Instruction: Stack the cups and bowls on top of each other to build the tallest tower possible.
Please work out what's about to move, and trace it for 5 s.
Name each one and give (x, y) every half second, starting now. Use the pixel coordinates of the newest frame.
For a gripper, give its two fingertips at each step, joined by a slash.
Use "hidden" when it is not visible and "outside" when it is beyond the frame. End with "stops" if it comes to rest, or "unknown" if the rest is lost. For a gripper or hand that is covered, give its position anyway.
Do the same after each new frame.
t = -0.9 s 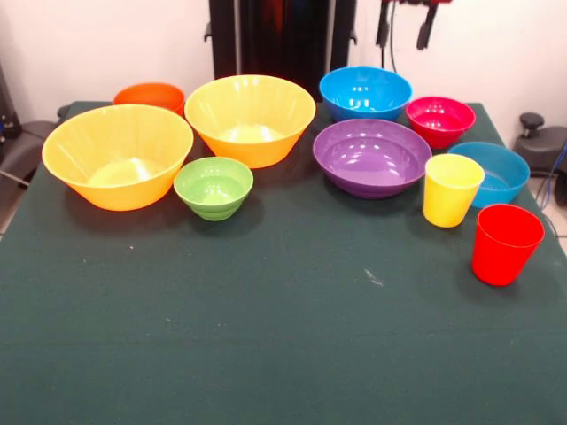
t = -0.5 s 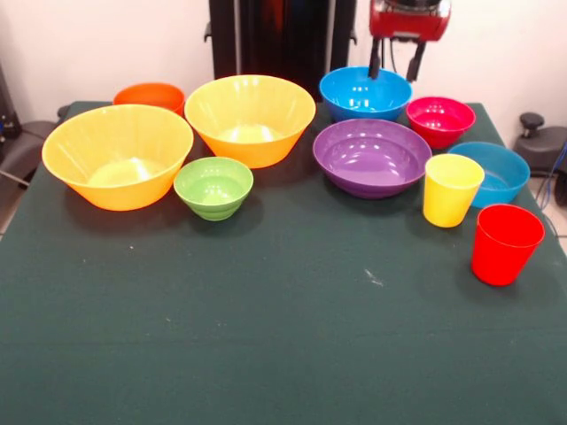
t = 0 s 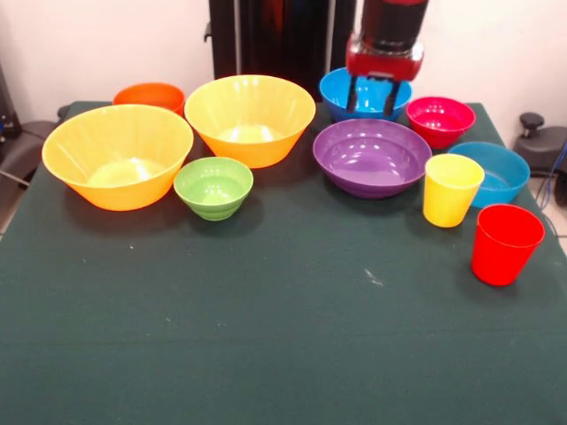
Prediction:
purple bowl: (372, 158) (360, 157) (330, 168) (321, 173) (314, 178) (309, 184) (305, 192) (302, 204) (299, 221) (304, 243) (309, 259)
small green bowl: (214, 188) (214, 188) (214, 188) (214, 188) (213, 188) (208, 192) (202, 196) (197, 203) (189, 216) stops
gripper: (383, 120)/(357, 117) (345, 156)/(319, 152) (326, 175)/(301, 170) (317, 179)/(291, 174) (309, 183)/(283, 178) (303, 189)/(277, 183) (296, 202)/(270, 194) (290, 221)/(263, 212) (289, 245)/(261, 234) (297, 269)/(268, 256) (300, 284)/(271, 269)

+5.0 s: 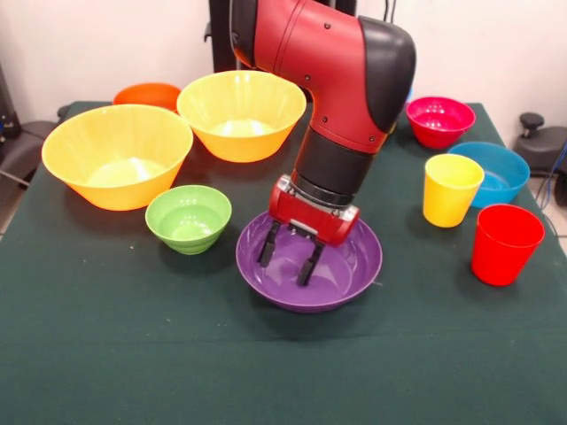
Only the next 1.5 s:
purple bowl: (309, 259) (312, 262) (320, 264) (329, 266)
gripper: (300, 284)/(271, 269) (302, 286)/(273, 271) (314, 288)/(285, 274) (322, 290)/(292, 276)

